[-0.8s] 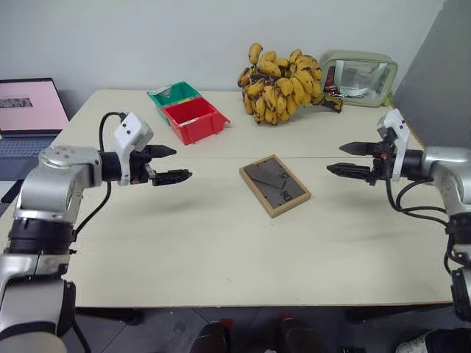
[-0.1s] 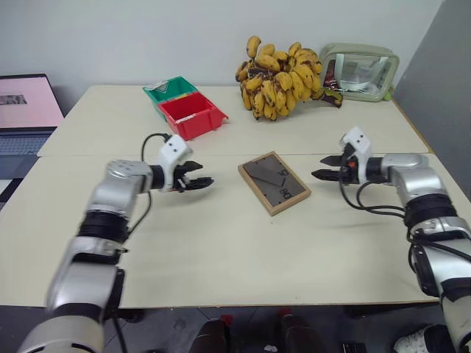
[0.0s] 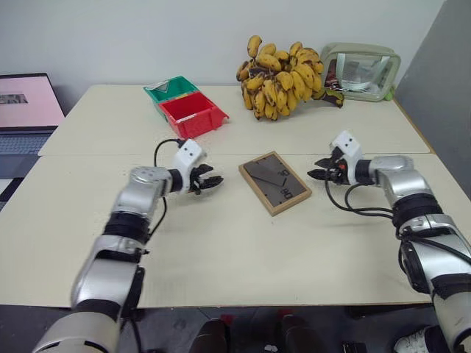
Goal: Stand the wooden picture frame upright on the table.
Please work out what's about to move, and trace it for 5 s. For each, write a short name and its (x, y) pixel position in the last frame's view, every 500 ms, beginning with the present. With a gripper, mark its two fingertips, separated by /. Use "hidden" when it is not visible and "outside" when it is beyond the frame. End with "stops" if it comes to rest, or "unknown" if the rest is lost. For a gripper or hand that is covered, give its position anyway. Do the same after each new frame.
wooden picture frame: (274, 184) (273, 182) (269, 207) (269, 221) (269, 224) (257, 231) (253, 234) (252, 229) (243, 202) (237, 180) (240, 190)
left gripper: (224, 179)/(213, 168) (244, 172)/(241, 171) (244, 204)/(241, 203) (219, 227)/(216, 225) (233, 243)/(228, 245) (258, 237)/(250, 242) (260, 244)/(253, 247) (256, 244)/(251, 247) (244, 222)/(239, 224) (234, 204)/(230, 206) (235, 212)/(230, 214)
right gripper: (307, 173)/(314, 163) (296, 176)/(298, 175) (292, 204)/(294, 202) (311, 217)/(313, 216) (305, 213)/(307, 211) (280, 218)/(282, 216) (275, 219)/(277, 217) (273, 213)/(276, 210) (255, 192)/(260, 177) (234, 180)/(246, 153) (273, 197)/(285, 166)

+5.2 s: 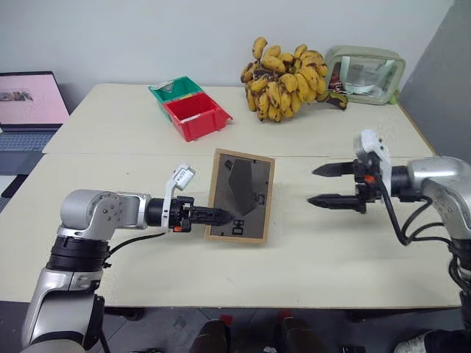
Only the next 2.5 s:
wooden picture frame: (240, 196) (250, 191) (258, 191) (256, 192) (254, 176) (242, 163)
left gripper: (235, 218)/(230, 219) (244, 213)/(239, 214) (251, 213)/(246, 214) (242, 207)/(237, 209) (212, 172)/(207, 179) (222, 192)/(199, 179)
right gripper: (308, 200)/(312, 172) (285, 179)/(294, 143) (274, 182)/(268, 151) (273, 177)/(270, 164) (272, 173)/(272, 161) (249, 183)/(253, 176)

